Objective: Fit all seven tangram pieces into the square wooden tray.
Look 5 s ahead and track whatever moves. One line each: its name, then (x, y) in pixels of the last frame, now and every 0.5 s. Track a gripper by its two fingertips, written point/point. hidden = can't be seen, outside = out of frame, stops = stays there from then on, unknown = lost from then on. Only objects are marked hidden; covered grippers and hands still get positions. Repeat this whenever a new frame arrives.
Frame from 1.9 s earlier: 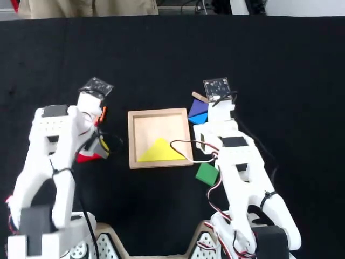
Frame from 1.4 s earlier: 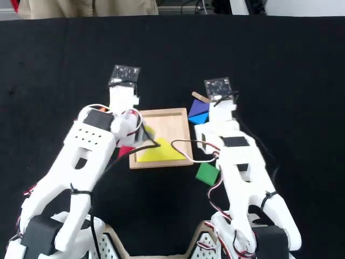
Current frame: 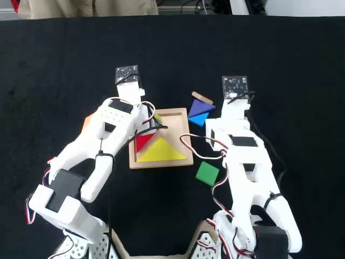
red triangle: (143, 135) (148, 134) (148, 135) (143, 140) (143, 141) (141, 142) (139, 144) stops
yellow triangle: (161, 152) (161, 152) (161, 152) (161, 152) (161, 153) (159, 155) (156, 158) stops
left gripper: (135, 131)/(155, 127) (136, 130)/(163, 124) (157, 125)/(186, 116) (156, 129)/(182, 122) (165, 134)/(188, 130) (171, 137)/(192, 137) (150, 127)/(178, 128) (107, 129)/(139, 118) (91, 131)/(117, 118) (89, 130)/(113, 116) (88, 125)/(108, 121)
right gripper: (229, 132)/(236, 132) (229, 132)/(236, 132) (229, 132)/(236, 132) (229, 132)/(237, 132) (233, 132)/(240, 133) (236, 132)/(243, 133) (236, 132)/(243, 133) (236, 132)/(243, 133) (230, 132)/(238, 132) (227, 132)/(235, 132) (227, 133)/(234, 133)

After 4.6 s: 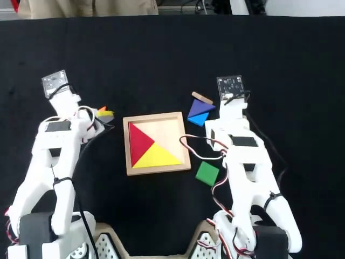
orange parallelogram: (94, 120) (94, 120) (94, 120) (95, 119) (96, 119) (124, 123) (149, 128) (165, 134) (170, 141) (176, 146) (175, 146)
left gripper: (88, 129)/(113, 116) (88, 124)/(107, 122) (88, 118)/(100, 128) (89, 114)/(97, 129) (92, 112)/(97, 126) (119, 117)/(128, 128) (144, 123)/(156, 131) (158, 135)/(171, 135) (163, 143)/(177, 139) (168, 146)/(183, 143) (167, 140)/(183, 139)
right gripper: (227, 132)/(234, 132) (226, 133)/(234, 133) (226, 134)/(234, 134) (224, 135)/(232, 135) (222, 135)/(230, 135) (222, 135)/(230, 135) (226, 135)/(234, 135) (246, 135)/(254, 137) (254, 135)/(262, 138) stops

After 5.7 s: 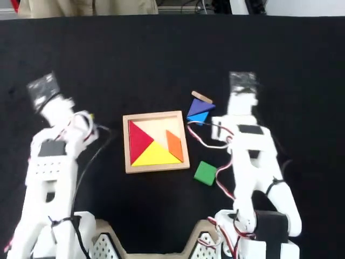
left gripper: (79, 129)/(92, 119) (78, 132)/(89, 122) (76, 134)/(87, 125) stops
right gripper: (233, 128)/(241, 129) (212, 130)/(219, 129) (190, 132)/(197, 129) (172, 134)/(178, 130) (169, 133)/(175, 129) (162, 137)/(169, 132) (160, 138)/(166, 133) (164, 132)/(171, 128) (189, 117)/(197, 112) (204, 107)/(214, 100) (206, 105)/(217, 97)

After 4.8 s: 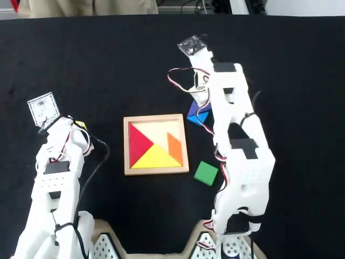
purple triangle: (199, 108) (199, 108) (198, 109) (198, 113) (199, 116) (200, 117) stops
small blue triangle: (199, 119) (199, 119) (199, 119) (200, 123) (201, 128) (202, 131) (203, 134) stops
right gripper: (206, 104)/(217, 96) (206, 107)/(218, 99) (203, 110)/(215, 98) (204, 116)/(215, 101) (207, 119)/(216, 103) (209, 120)/(217, 104) (212, 121)/(219, 104) (214, 117)/(220, 101) (208, 118)/(215, 104) (207, 121)/(213, 107) (207, 121)/(213, 108)

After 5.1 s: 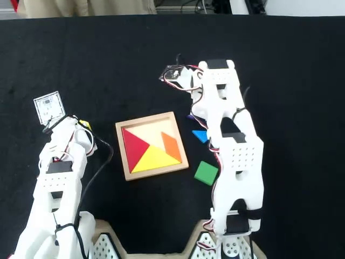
purple triangle: (201, 119) hidden hidden hidden hidden (211, 119) (209, 120) (210, 120) (207, 117) (192, 112) (172, 121)
right gripper: (207, 121)/(213, 108) (210, 119)/(216, 107) (210, 122)/(217, 109) (210, 124)/(218, 111) (210, 127)/(220, 113) (208, 123)/(219, 110) (206, 123)/(218, 112) (206, 123)/(216, 113) (204, 120)/(212, 110) (189, 115)/(197, 104) (169, 124)/(177, 114)

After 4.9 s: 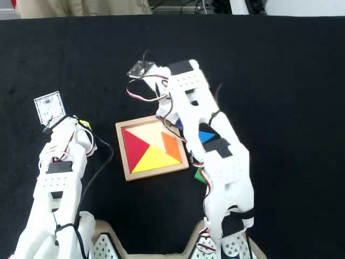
orange parallelogram: (171, 147) (171, 147) (172, 147) (172, 147) (172, 147) (172, 147) (172, 147) (172, 147) (172, 153) stops
purple triangle: (173, 121) (167, 121) (166, 123) (165, 124) (164, 125) (164, 125) (164, 125) (164, 125) (166, 131) stops
right gripper: (170, 124)/(178, 114) (164, 125)/(172, 115) (163, 127)/(171, 116) (163, 125)/(172, 114) (163, 123)/(172, 112) (191, 118)/(201, 108) (194, 115)/(203, 108) (178, 113)/(186, 107) (175, 117)/(182, 111) (201, 97)/(208, 91) (201, 96)/(209, 87)

